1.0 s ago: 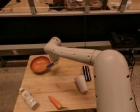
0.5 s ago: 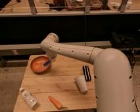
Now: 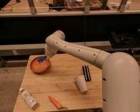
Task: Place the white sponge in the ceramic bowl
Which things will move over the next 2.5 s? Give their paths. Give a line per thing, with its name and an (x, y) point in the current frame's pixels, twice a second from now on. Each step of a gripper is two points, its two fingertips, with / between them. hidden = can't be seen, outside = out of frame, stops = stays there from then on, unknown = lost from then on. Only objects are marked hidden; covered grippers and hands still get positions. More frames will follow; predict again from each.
blue sponge: (42, 59) (35, 59) (35, 56) stops
robot's right gripper: (47, 57)/(46, 55) (39, 56)/(38, 54) (40, 53)/(39, 52) (39, 52)/(38, 50) (39, 53)/(38, 52) (39, 53)/(38, 52)

